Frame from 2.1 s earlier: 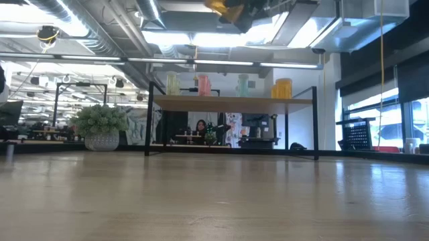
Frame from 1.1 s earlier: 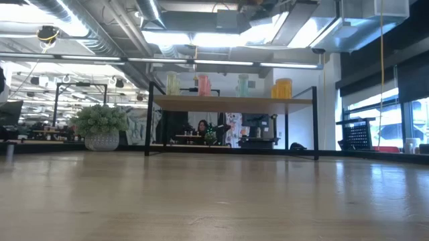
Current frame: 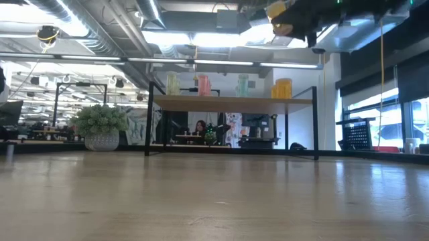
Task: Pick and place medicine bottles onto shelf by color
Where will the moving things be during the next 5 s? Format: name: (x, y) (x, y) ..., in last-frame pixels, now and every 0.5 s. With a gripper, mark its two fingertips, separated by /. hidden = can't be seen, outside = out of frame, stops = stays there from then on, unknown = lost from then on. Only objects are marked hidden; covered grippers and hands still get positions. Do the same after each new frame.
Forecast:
orange medicine bottle: (280, 18) (287, 37) (293, 56) (295, 71) (290, 78) (291, 81) (292, 83) stops
robot's right gripper: (270, 21)/(273, 31) (277, 50)/(282, 58) (285, 56)/(293, 60) (282, 74)/(293, 77) (279, 82)/(290, 84) (283, 87)/(294, 89) (281, 89)/(292, 90) (280, 92)/(291, 93) stops

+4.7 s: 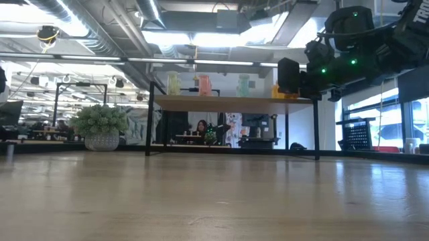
robot's right gripper: (278, 92)/(290, 95) (277, 91)/(290, 95) (277, 92)/(291, 95) (272, 83)/(286, 85) (273, 82)/(287, 85) (274, 80)/(288, 81) (274, 77)/(288, 79) (274, 79)/(288, 81) (272, 75)/(285, 75) (273, 72)/(287, 71) (275, 55)/(289, 55)

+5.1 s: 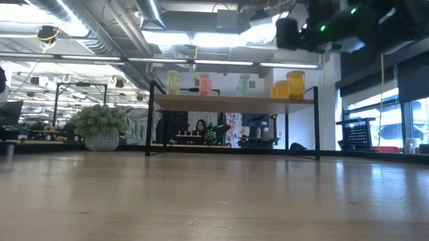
robot's right gripper: (277, 46)/(291, 47) (305, 25)/(318, 27) (318, 25)/(318, 25) (304, 49)/(304, 50) (294, 78)/(294, 78) (293, 87)/(293, 87) (288, 89)/(288, 89) (297, 80)/(297, 80) (298, 88)/(298, 88) (273, 46)/(273, 46) (283, 2)/(283, 2)

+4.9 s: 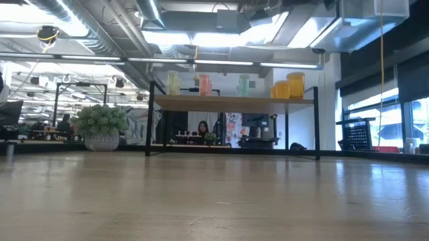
robot's left gripper: outside outside outside outside outside outside outside outside outside (94, 10)/(94, 10) (92, 37)/(92, 36)
robot's right gripper: (282, 7)/(282, 7) outside outside outside outside outside outside outside (359, 6)/(359, 6) (360, 4)/(360, 4) (355, 15)/(354, 16)

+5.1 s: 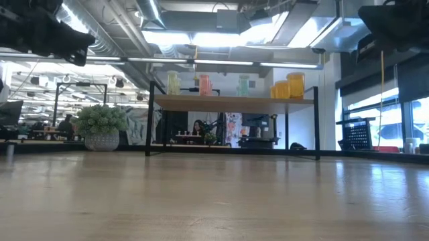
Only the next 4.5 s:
robot's left gripper: (92, 39)/(91, 39) (103, 59)/(102, 59) (102, 64)/(101, 64) (103, 59)/(102, 59) stops
robot's right gripper: (359, 12)/(357, 13) (357, 22)/(356, 23) stops

